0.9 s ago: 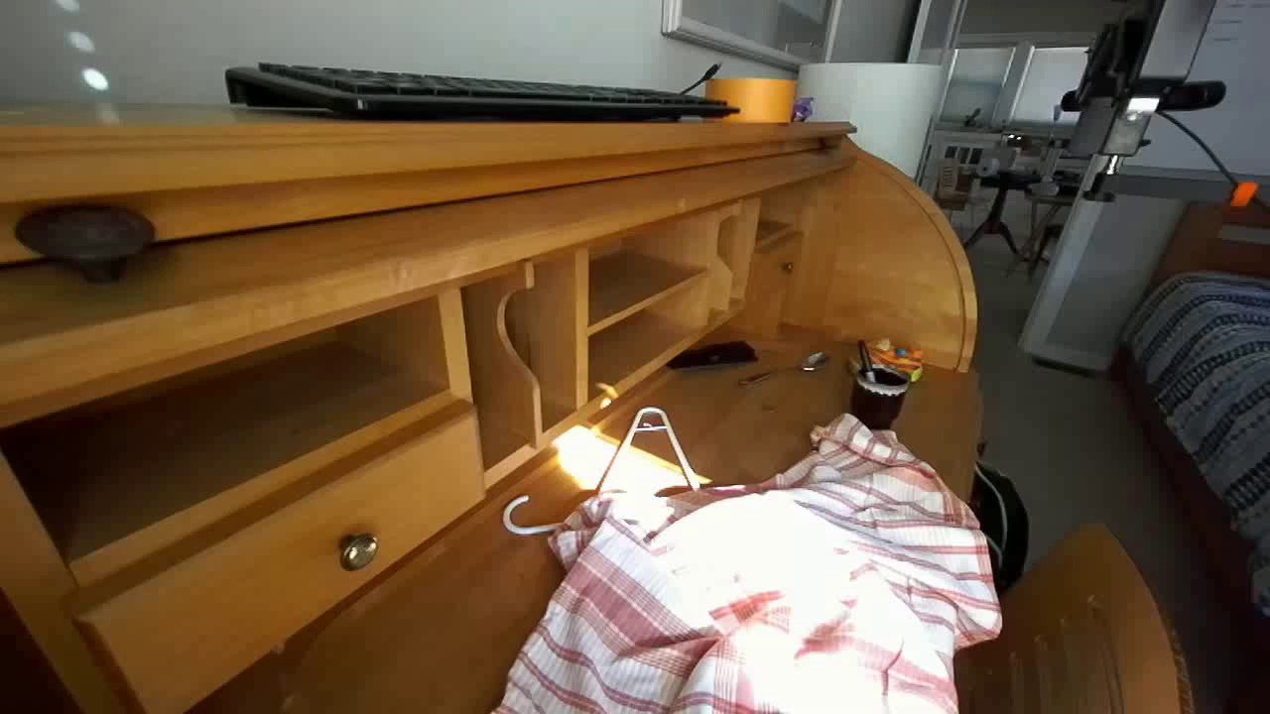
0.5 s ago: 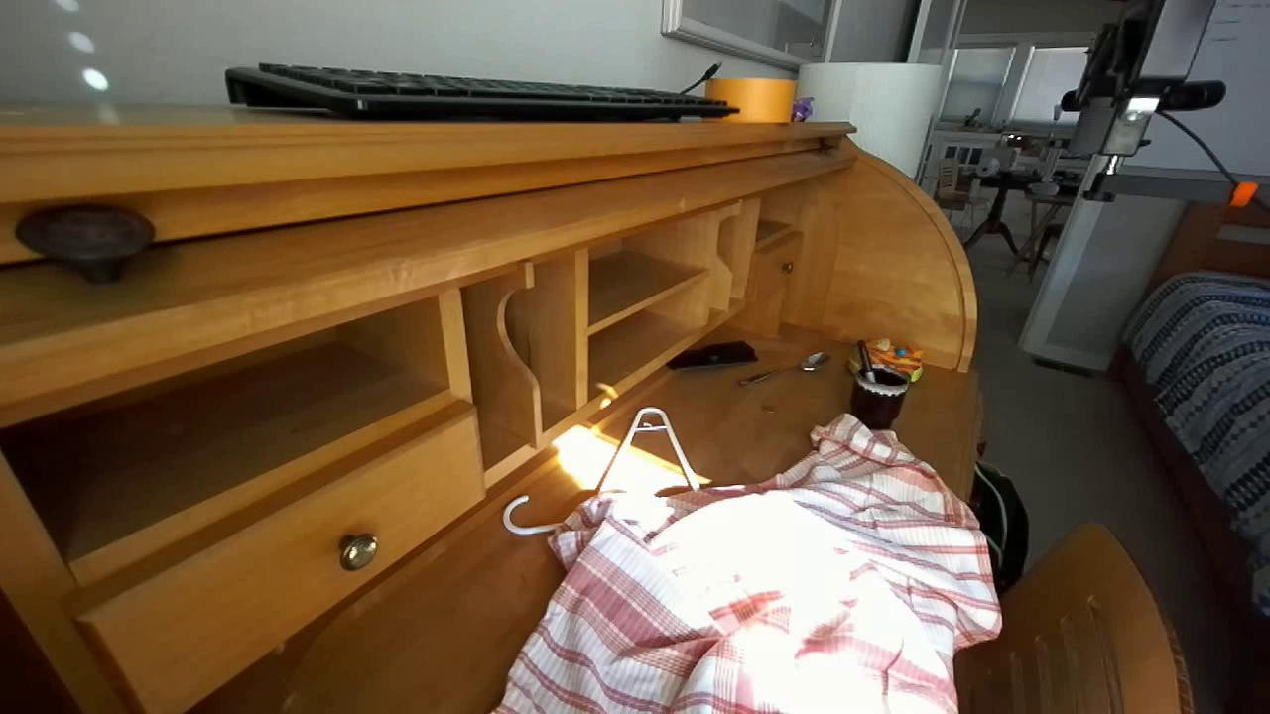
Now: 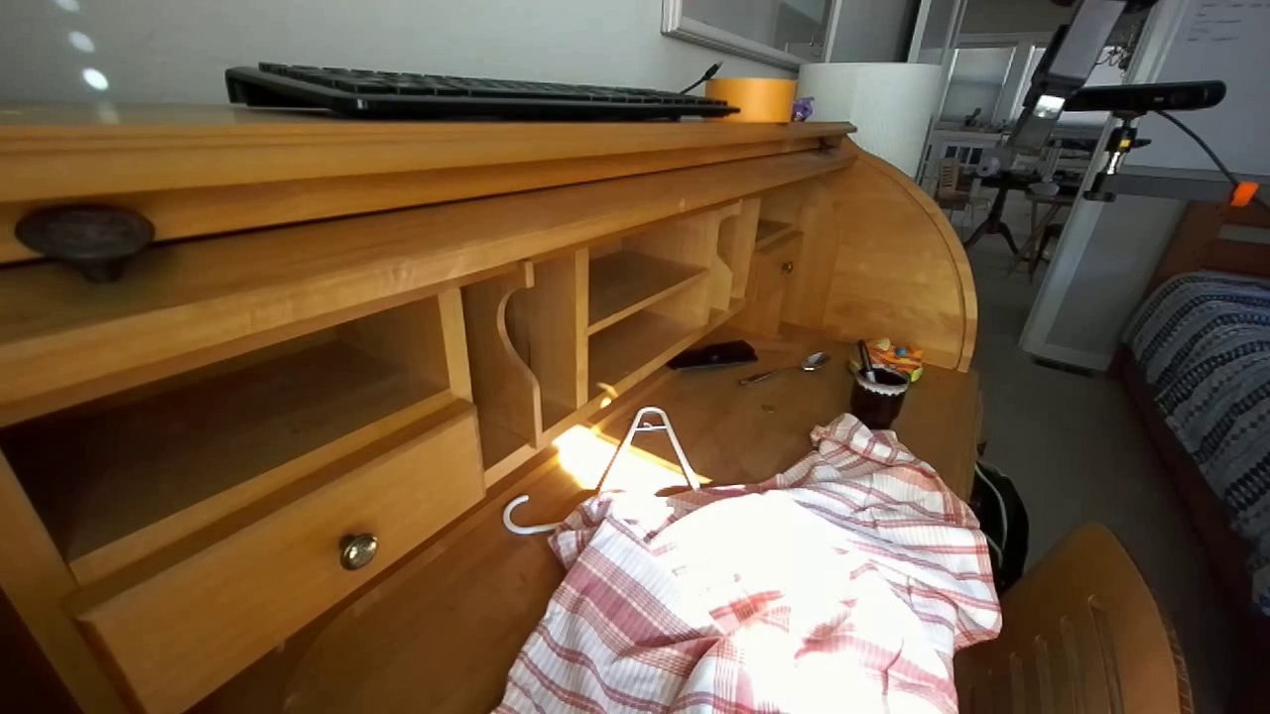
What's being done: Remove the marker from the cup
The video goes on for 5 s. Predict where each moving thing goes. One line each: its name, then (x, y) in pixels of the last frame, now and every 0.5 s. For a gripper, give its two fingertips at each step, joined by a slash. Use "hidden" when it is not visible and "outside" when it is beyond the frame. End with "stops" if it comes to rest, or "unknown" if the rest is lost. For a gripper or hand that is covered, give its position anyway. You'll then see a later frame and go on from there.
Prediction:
black and white marker: (871, 381) (871, 381) (871, 381) (871, 381) (871, 381) (871, 381) (871, 381) (871, 380) (869, 371) (856, 313) (864, 321)
gripper: (1018, 153)/(1026, 153) (945, 200)/(920, 205) (949, 248)/(911, 254) (949, 280)/(907, 287) (935, 278)/(893, 283) (903, 312)/(863, 323) (891, 334)/(854, 345) (875, 344)/(852, 352) (859, 348)/(852, 350) (849, 277)/(842, 278) (833, 271)/(828, 272)

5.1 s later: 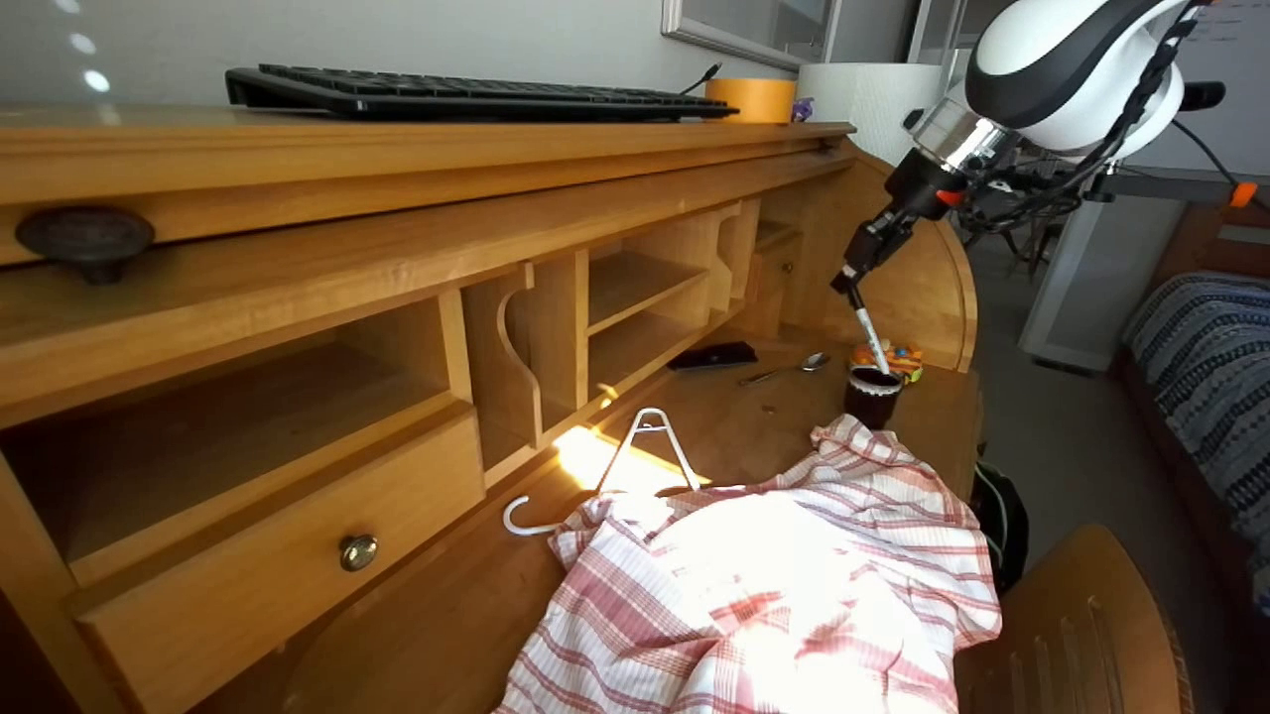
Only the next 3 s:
black and white marker: (867, 327) (916, 387) (936, 436) (915, 469) (904, 480) (896, 485) (891, 488)
gripper: (842, 288)/(838, 290) (898, 359)/(897, 362) (894, 400)/(893, 405) (871, 431)/(870, 437) (859, 440)/(855, 458) (911, 367)/(898, 402) (992, 297)/(977, 327)

